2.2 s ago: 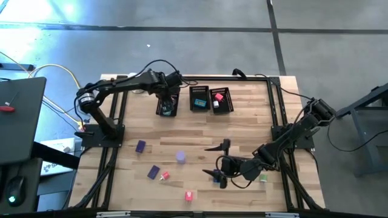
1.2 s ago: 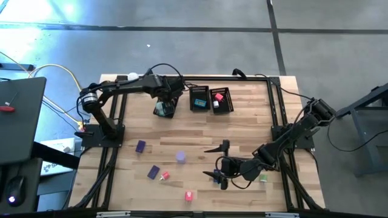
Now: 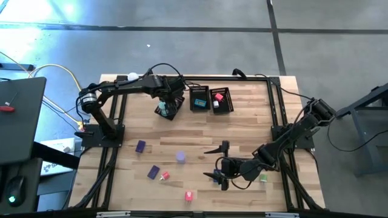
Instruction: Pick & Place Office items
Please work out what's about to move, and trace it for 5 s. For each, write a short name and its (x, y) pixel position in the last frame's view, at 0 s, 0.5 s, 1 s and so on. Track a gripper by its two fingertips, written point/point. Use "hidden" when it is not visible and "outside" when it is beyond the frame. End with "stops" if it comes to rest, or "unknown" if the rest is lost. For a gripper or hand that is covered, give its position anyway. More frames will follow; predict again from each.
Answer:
robot's left gripper: (170, 95)/(172, 103) (172, 95)/(173, 103) (172, 95)/(174, 104) (175, 93)/(177, 102) (177, 93)/(178, 104) (176, 97)/(182, 105) (174, 101)/(180, 109) (169, 102)/(175, 109) stops

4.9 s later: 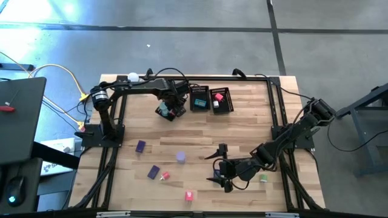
pink bottle with dark cap: (172, 109) (172, 110) hidden hidden hidden hidden hidden hidden hidden (176, 97) (172, 101)
robot's left gripper: (170, 102)/(176, 109) (171, 107)/(176, 113) (171, 107)/(175, 112) (171, 107)/(174, 111) (171, 106)/(174, 110) (173, 105)/(176, 109) (175, 103)/(178, 108) (177, 99)/(181, 103) (183, 100)/(185, 105) (181, 100)/(185, 104) (171, 101)/(176, 105)

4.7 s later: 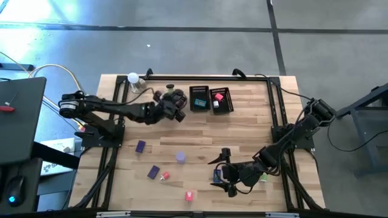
pink bottle with dark cap: (176, 97) (170, 104) (176, 117) (179, 139) (182, 141) (183, 141) (184, 141) (184, 141) (184, 143) (184, 141) (184, 139)
robot's left gripper: (177, 97)/(181, 101) (169, 103)/(174, 107) (178, 114)/(182, 119) (182, 136)/(184, 143) (187, 138)/(188, 145) (189, 141)/(189, 148) (190, 139)/(189, 146) (190, 139)/(189, 146) (189, 138)/(189, 148) (188, 138)/(186, 147) (185, 133)/(181, 142)
robot's right gripper: (210, 184)/(208, 165) (210, 183)/(208, 165) (207, 180)/(206, 162) (193, 154)/(196, 137) (184, 150)/(187, 132) (183, 150)/(184, 133) (182, 148)/(182, 134) (182, 144)/(182, 137) (182, 147)/(182, 139) (183, 146)/(184, 138) (183, 143)/(185, 135)

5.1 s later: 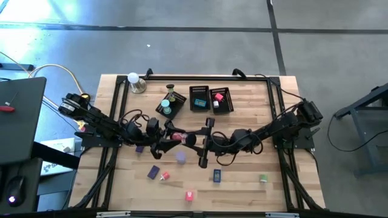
pink bottle with dark cap: (184, 138) (181, 141) (184, 135) (182, 117) (176, 101) (176, 94) hidden hidden hidden hidden hidden
robot's left gripper: (184, 133)/(181, 141) (182, 134)/(178, 142) (185, 131)/(182, 139) (177, 105)/(180, 113) (172, 96)/(177, 102) (171, 90)/(176, 96) (169, 93)/(175, 99) (170, 96)/(175, 102) (171, 96)/(175, 103) (175, 97)/(179, 104) (174, 96)/(179, 105)
robot's right gripper: (183, 143)/(185, 134) (183, 142)/(185, 132) (189, 141)/(192, 133) (196, 149)/(199, 141) (196, 149)/(199, 141) (196, 151)/(199, 143) (196, 153)/(198, 145) stops

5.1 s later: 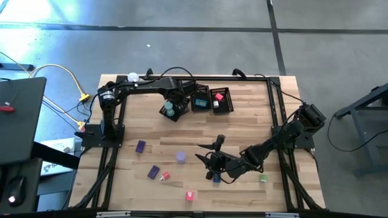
robot's left gripper: (174, 96)/(180, 105) (177, 92)/(182, 102) (168, 97)/(174, 108) (153, 129)/(157, 142) (146, 140)/(149, 154) (150, 144)/(153, 158) stops
robot's right gripper: (196, 154)/(198, 146) (196, 154)/(198, 146) (197, 157)/(199, 149) (205, 174)/(206, 165) (214, 184)/(215, 176) (215, 180)/(217, 173) (213, 184)/(217, 173) (216, 181)/(224, 173) (214, 176)/(223, 172) stops

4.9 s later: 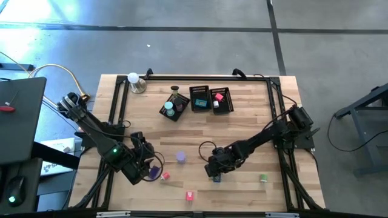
dark blue eraser: (217, 176) (217, 176) (216, 175) (218, 174) (220, 174) (222, 175) (222, 175) (224, 171) (228, 164) stops
robot's left gripper: (151, 144)/(154, 158) (151, 146)/(153, 160) (151, 146)/(153, 160) (150, 148)/(152, 162) (149, 150)/(151, 165) stops
robot's right gripper: (213, 175)/(223, 172) (217, 172)/(223, 170) (217, 169)/(221, 168) (219, 168)/(224, 167) (224, 170)/(229, 168) (223, 171)/(228, 169) (227, 170)/(228, 169) (227, 167)/(228, 166) (226, 161)/(231, 159) (221, 164)/(225, 161) (219, 160)/(224, 157)

